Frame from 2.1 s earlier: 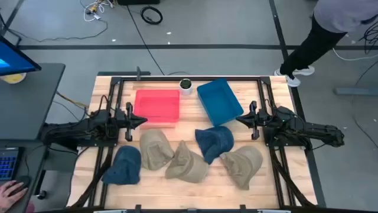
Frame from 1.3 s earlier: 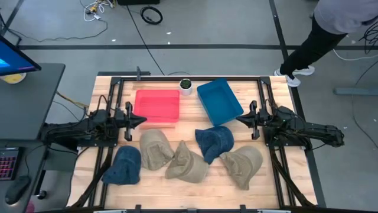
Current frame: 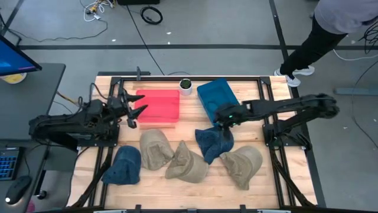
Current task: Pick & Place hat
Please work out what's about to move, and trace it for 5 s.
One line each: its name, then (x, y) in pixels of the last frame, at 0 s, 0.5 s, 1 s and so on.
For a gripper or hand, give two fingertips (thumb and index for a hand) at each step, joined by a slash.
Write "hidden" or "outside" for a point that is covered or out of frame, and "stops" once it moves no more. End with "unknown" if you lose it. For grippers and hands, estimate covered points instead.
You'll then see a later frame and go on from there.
blue denim cap: (214, 143) (214, 143) (217, 150) (224, 115) (223, 94) (221, 99) (223, 103) stops
robot's left gripper: (146, 96)/(148, 105) (150, 99)/(153, 106) (150, 99)/(153, 107) (150, 99)/(153, 106) (151, 99)/(153, 107) (151, 101)/(154, 109) (151, 101)/(154, 109) (148, 98)/(151, 106) (149, 134)/(149, 140) (136, 157)/(136, 163) (123, 161)/(123, 168)
robot's right gripper: (213, 129)/(213, 124) (213, 136)/(217, 132) (216, 140)/(217, 139) (224, 114)/(224, 113) (220, 92)/(220, 92) (219, 101)/(219, 100) (218, 101)/(216, 98) (211, 109)/(211, 103) (202, 131)/(202, 125) (203, 135)/(202, 130) (203, 135)/(202, 130)

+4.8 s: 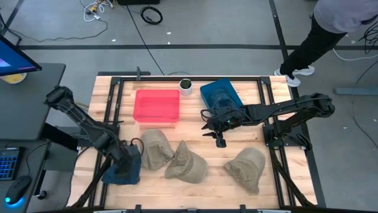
blue denim cap: (124, 166) (126, 162) (136, 154) (150, 145) (159, 137) (165, 131) (172, 130) (211, 91) (224, 98) (223, 100) (222, 103)
beige cap: (156, 149) (157, 148) (159, 148) (163, 147) stops
robot's left gripper: (128, 163)/(129, 171) (122, 159)/(123, 166) (129, 154)/(129, 154) (147, 143)/(147, 143) (162, 131)/(162, 132) (166, 131)/(166, 132) (164, 128)/(165, 132) stops
robot's right gripper: (203, 135)/(202, 130) (201, 135)/(200, 129) (199, 134)/(198, 128) (179, 134)/(178, 125) (166, 137)/(165, 126) (168, 128)/(169, 122) (176, 122)/(176, 122) (215, 87)/(215, 87) (230, 93)/(230, 93) (227, 102)/(227, 102) (228, 103)/(230, 101)

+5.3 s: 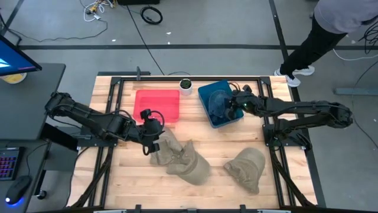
beige cap: (165, 147) (165, 147) (165, 147) (165, 147) (165, 147) (165, 145) (165, 142) (161, 129) (160, 107) (157, 105) (156, 104)
robot's left gripper: (164, 127)/(165, 131) (164, 127)/(165, 131) (164, 127)/(165, 131) (164, 127)/(165, 132) (165, 137)/(166, 142) (165, 137)/(166, 146) (166, 137)/(166, 137) (157, 121)/(157, 121) (152, 97)/(153, 97) (156, 98)/(157, 98) (153, 97)/(153, 97)
robot's right gripper: (224, 100)/(228, 95) (216, 103)/(216, 102) (217, 112)/(217, 112) (219, 109)/(221, 106) (206, 115)/(209, 108) stops

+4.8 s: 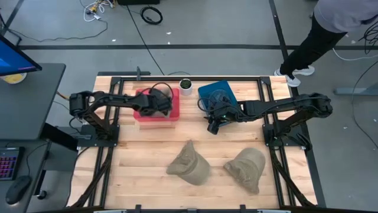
beige cap: (246, 169) (246, 169) (246, 169) (246, 169) (246, 169) (246, 169) (246, 166) (241, 163) (224, 152) (200, 130) (193, 123)
human hand on the right: outside outside outside outside outside outside (319, 64)/(316, 67) (338, 85)/(337, 88) outside (363, 32)/(359, 33) (361, 38)/(356, 40)
robot's left gripper: (154, 99)/(155, 99) (151, 100)/(152, 100) (148, 100)/(151, 102) (155, 101)/(159, 105) (159, 101)/(164, 106) (160, 101)/(165, 106) (160, 101)/(165, 106) (161, 102)/(165, 107) (183, 118)/(186, 125) (194, 120)/(196, 128) (192, 117)/(194, 124)
robot's right gripper: (204, 118)/(207, 111) (204, 118)/(207, 111) (204, 120)/(206, 113) (197, 142)/(196, 134) (220, 159)/(221, 152) (247, 170)/(251, 163) (249, 162)/(253, 156) (250, 158)/(251, 157) (220, 144)/(220, 144) (202, 121)/(202, 121) (197, 118)/(197, 118)

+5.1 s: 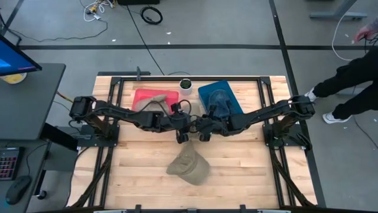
beige cap: (193, 122) (191, 128) (189, 128) (181, 122) (171, 113) (161, 105) (159, 103) (158, 103) (157, 103) stops
human hand on the right: (360, 39)/(356, 41) (362, 38)/(357, 41) (358, 40)/(352, 43) (356, 40)/(350, 43) (354, 41)/(349, 44) (353, 41)/(348, 44) (354, 35)/(349, 38) outside outside outside outside
robot's left gripper: (191, 117)/(193, 124) (188, 117)/(189, 122) (188, 120)/(188, 120) (176, 110)/(177, 110) (146, 94)/(147, 95) (150, 103)/(151, 103) (150, 107)/(154, 107) (155, 95)/(160, 97) (157, 91)/(161, 93) (156, 94)/(157, 94) (152, 94)/(152, 94)
robot's right gripper: (197, 118)/(197, 118) (194, 124)/(194, 123) (194, 123)/(194, 122) (198, 124)/(200, 117) (200, 124)/(202, 117) stops

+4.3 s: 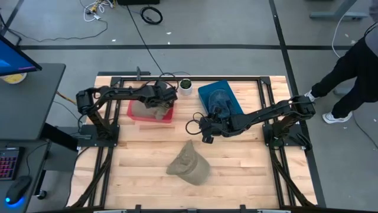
beige cap: (190, 165) (190, 165) (190, 165) (190, 165) (190, 165) (190, 165) (190, 165) (190, 165) (188, 163) (184, 146) (183, 127)
robot's left gripper: (156, 93)/(160, 95) (155, 94)/(155, 94) (150, 96)/(150, 96) (152, 104)/(152, 104) (155, 107)/(156, 108) (153, 101)/(156, 105) (155, 99)/(158, 104) (156, 102)/(159, 107) (158, 107)/(160, 111) (158, 109)/(161, 113) (167, 113)/(168, 118)
robot's right gripper: (202, 124)/(204, 118) (202, 124)/(204, 118) (202, 124)/(204, 118) (202, 124)/(204, 118) (202, 124)/(204, 118) (202, 124)/(204, 118) (195, 148)/(194, 141) (193, 166)/(189, 159) (191, 162)/(188, 157) (185, 146)/(185, 145) (186, 124)/(186, 124)

